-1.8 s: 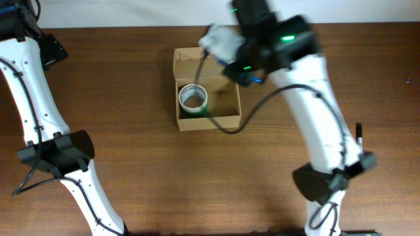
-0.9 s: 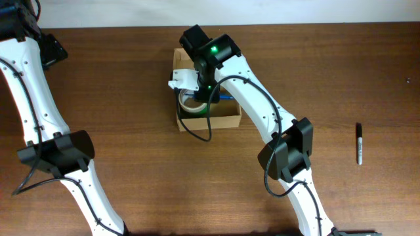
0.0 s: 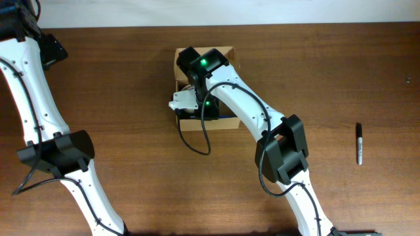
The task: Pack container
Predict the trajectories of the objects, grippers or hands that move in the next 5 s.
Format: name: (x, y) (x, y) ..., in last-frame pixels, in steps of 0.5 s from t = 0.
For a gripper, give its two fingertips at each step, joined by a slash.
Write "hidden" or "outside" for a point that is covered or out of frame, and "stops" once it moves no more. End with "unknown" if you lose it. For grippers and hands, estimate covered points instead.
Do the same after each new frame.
cardboard box with lid: (207, 88) (209, 101) stops
green tape roll: (193, 100) (194, 111) stops
blue pen: (208, 117) (212, 129) stops
grey marker with black cap: (359, 144) (359, 144) (359, 144) (359, 144) (359, 144) (359, 144) (358, 143) (355, 139) (321, 104) (277, 59) hidden
robot's right gripper: (204, 119)/(204, 116) (203, 123)/(204, 102) (308, 50)/(342, 24) (349, 116)/(378, 121) (342, 138)/(364, 145) (347, 137)/(369, 143) (351, 142)/(361, 144) (356, 143)/(357, 143) (362, 92)/(362, 92) (234, 69)/(234, 69) (202, 106)/(202, 106)

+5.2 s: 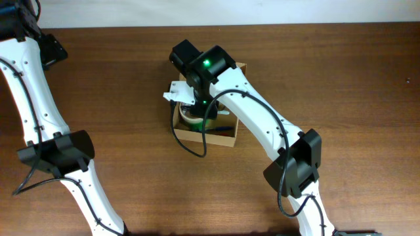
grey marker with black cap: (207, 110) (206, 123) (205, 133) (205, 134) (205, 134) (206, 135) stops
robot's left gripper: (19, 79)/(54, 61) (19, 79)/(54, 61) (19, 79)/(54, 61) (19, 79)/(54, 61) (23, 78)/(57, 60) (90, 68)/(107, 60) (119, 67)/(142, 62) (119, 69)/(142, 63) (154, 77)/(154, 77) (168, 70)/(168, 70) (168, 72)/(168, 72)
robot's right gripper: (204, 110)/(204, 109) (203, 122)/(203, 122) (204, 137)/(206, 127) (205, 120)/(208, 110) (293, 46)/(295, 45) (304, 85)/(304, 85) (243, 91)/(243, 91) (240, 84)/(240, 84) (263, 84)/(263, 84) (252, 71)/(252, 71) (238, 79)/(238, 79)

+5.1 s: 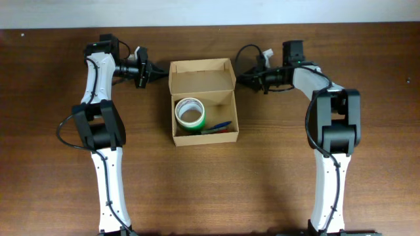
cardboard box with lid: (204, 102) (204, 101) (204, 100) (203, 99) (203, 98) (203, 97) (204, 110) (204, 117) stops
robot's left gripper: (168, 72)/(168, 72) (172, 75)/(172, 75) (175, 74)/(175, 74) (180, 64)/(180, 64) (178, 45)/(178, 45) (187, 55)/(187, 55) (184, 46)/(184, 46) (185, 44)/(185, 44) (161, 51)/(161, 51) (146, 91)/(146, 91) (170, 109)/(170, 109)
robot's right gripper: (235, 80)/(235, 80) (230, 81)/(230, 81) (225, 82)/(225, 82) (222, 77)/(222, 77) (224, 63)/(224, 63) (233, 65)/(233, 65) (232, 76)/(232, 76) (232, 93)/(232, 93) (248, 99)/(248, 99) (247, 95)/(247, 95) (230, 107)/(230, 107)

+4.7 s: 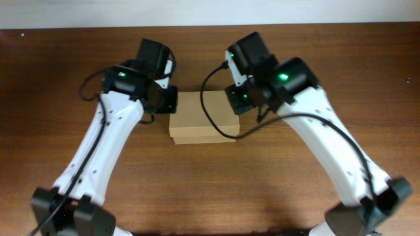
robot's left gripper: (164, 104)/(164, 104) (171, 111)/(171, 111) (173, 114)/(173, 114) (172, 113)/(172, 113) (116, 51)/(118, 51) (58, 43)/(100, 33) stops
robot's right gripper: (239, 96)/(239, 96) (228, 111)/(228, 111) (228, 117)/(228, 117) (232, 105)/(232, 105) (321, 23)/(321, 23) (322, 21)/(365, 24) (321, 28)/(364, 30) (321, 28)/(364, 30) (355, 60)/(409, 64) (347, 124)/(396, 129) (322, 134)/(363, 138)

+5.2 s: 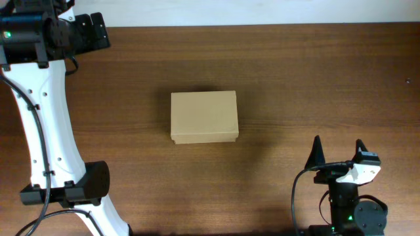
robot's left gripper: (58, 45)/(101, 35) (58, 45)/(100, 35) (58, 45)/(100, 35) (58, 45)/(100, 35) (57, 47)/(100, 36) (33, 73)/(81, 58) (37, 110)/(86, 97) (72, 139)/(112, 129) (88, 146)/(124, 137) (95, 151)/(129, 142) (95, 151)/(129, 142)
robot's right gripper: (318, 136)/(357, 140) (315, 139)/(352, 143) (306, 145)/(340, 148) stops

